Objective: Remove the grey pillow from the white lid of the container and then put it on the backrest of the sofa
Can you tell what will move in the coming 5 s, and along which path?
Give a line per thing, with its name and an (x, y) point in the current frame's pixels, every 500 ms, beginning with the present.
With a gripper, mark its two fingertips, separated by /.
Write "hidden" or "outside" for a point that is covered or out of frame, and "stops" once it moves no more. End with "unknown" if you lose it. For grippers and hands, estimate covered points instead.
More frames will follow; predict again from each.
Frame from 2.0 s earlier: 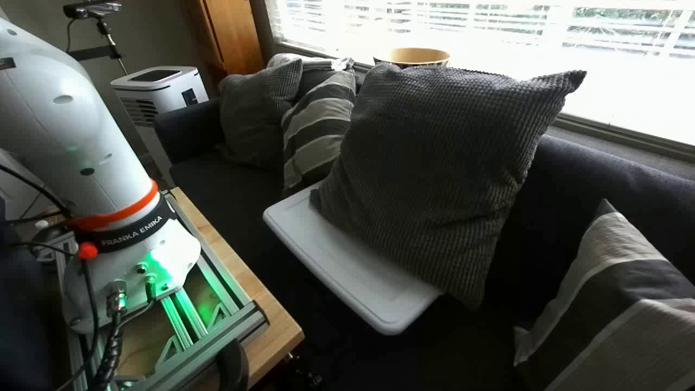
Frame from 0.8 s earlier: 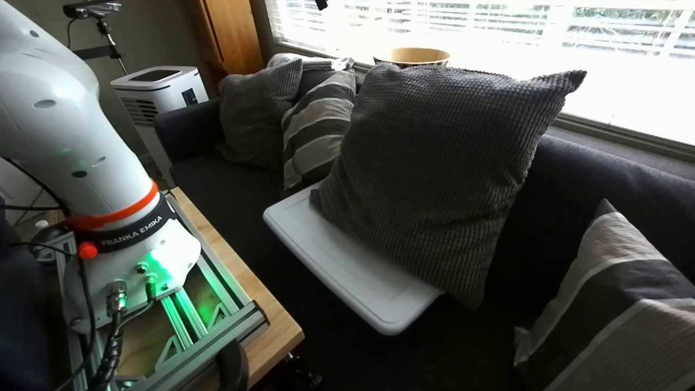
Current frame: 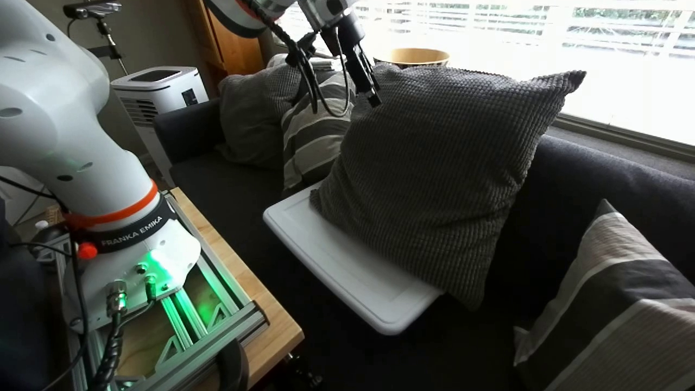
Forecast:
gripper: (378, 105)/(377, 92) (379, 117)/(379, 104) (369, 131)/(363, 117) (368, 154)/(353, 138) (388, 157)/(368, 143) (403, 154)/(382, 141) (411, 153)/(389, 140) (406, 154)/(392, 146) (400, 150)/(399, 149) (398, 137)/(398, 137) (402, 104)/(402, 104)

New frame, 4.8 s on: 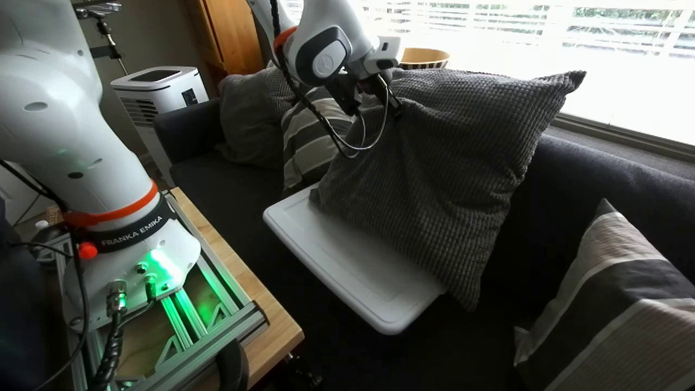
large grey textured pillow: (438, 163) (442, 153) (461, 120) (483, 88) (548, 69) (519, 51) (523, 63) (529, 71) (536, 75) (540, 89) (545, 105)
gripper: (397, 119)/(397, 119) (418, 77)/(417, 77) (461, 18)/(461, 18) outside outside outside outside outside outside outside outside

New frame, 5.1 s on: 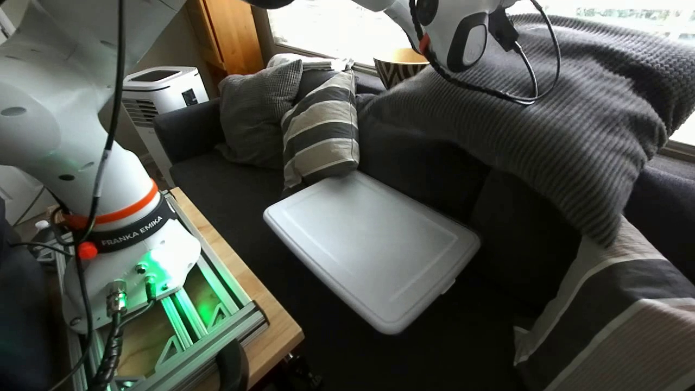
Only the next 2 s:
large grey textured pillow: (546, 109) (540, 135) stops
gripper: outside outside outside (562, 33)/(542, 14) (507, 84)/(488, 64)

